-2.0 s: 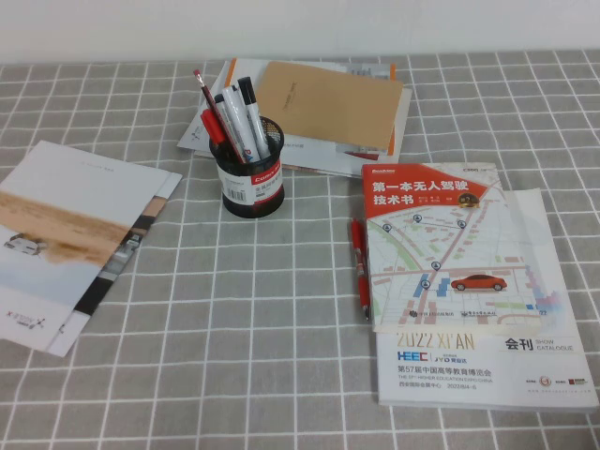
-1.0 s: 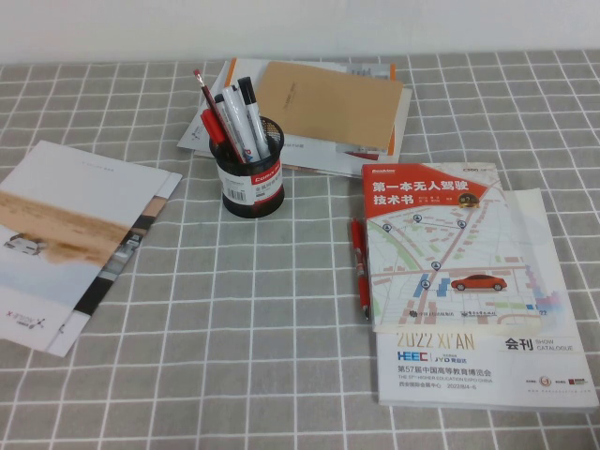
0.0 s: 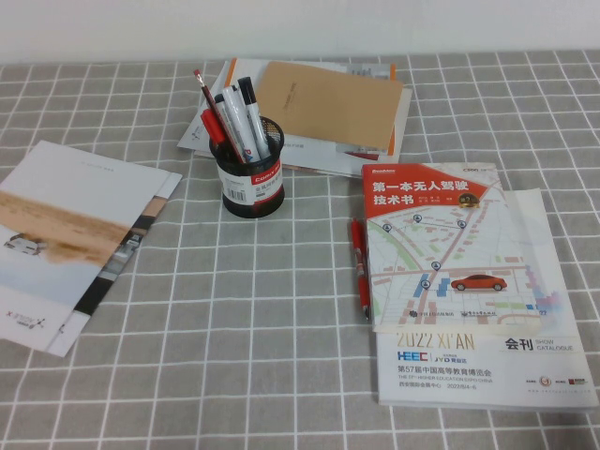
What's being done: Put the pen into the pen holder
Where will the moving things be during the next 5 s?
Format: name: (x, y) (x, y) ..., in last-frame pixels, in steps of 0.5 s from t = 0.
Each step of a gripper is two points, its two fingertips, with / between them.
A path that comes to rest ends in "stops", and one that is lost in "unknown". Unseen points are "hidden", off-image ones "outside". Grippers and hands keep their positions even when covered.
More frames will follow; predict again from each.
robot's right gripper: outside outside outside (581, 255)/(581, 255) (483, 273)/(483, 273) (395, 248)/(395, 248) (339, 260)/(339, 260) (344, 262)/(359, 255) (341, 270)/(365, 261) (317, 269)/(339, 264) (336, 255)/(357, 248)

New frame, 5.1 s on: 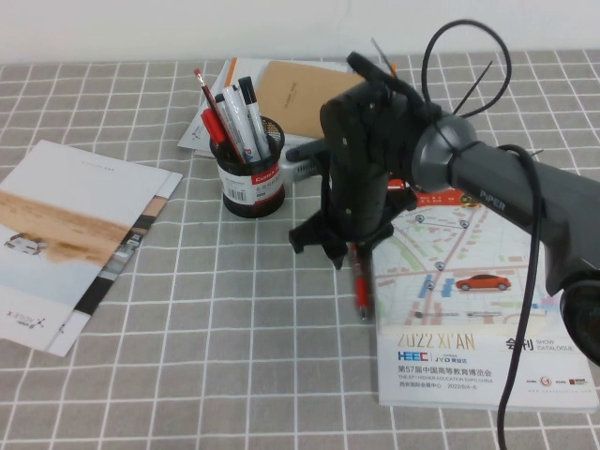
red pen: (358, 269) (355, 270) (356, 277) (338, 199) (320, 121) (277, 103) (239, 111) (241, 145) stops
red and white book with car and map cover: (447, 244) (460, 246) stops
robot's right gripper: (340, 261)/(361, 253) (351, 267)/(373, 261) (351, 274)/(357, 272) (354, 205)/(360, 203) (333, 124)/(339, 123) (246, 88)/(251, 87) (232, 108)/(244, 103) (262, 83)/(266, 81) (312, 89)/(312, 89) (429, 199)/(429, 199) outside

